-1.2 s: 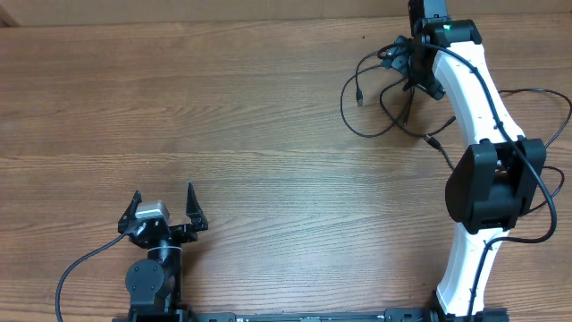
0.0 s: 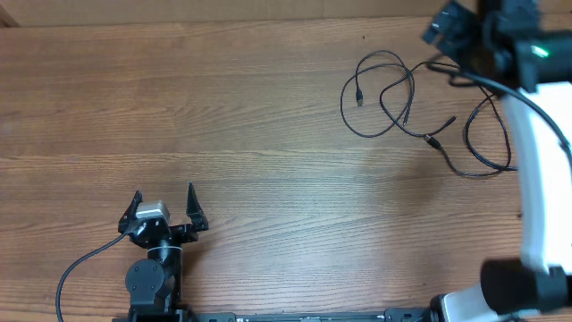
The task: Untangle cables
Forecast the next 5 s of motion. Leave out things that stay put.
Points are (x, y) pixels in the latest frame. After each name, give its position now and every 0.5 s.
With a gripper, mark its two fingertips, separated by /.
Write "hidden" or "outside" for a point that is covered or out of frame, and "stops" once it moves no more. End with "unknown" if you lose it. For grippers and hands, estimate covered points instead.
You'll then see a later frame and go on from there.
robot's right gripper: (439, 31)/(483, 63) (458, 72)/(501, 102) (421, 104)/(463, 117) (414, 143)/(455, 150) (402, 174)/(445, 169) (404, 184)/(453, 173) stops

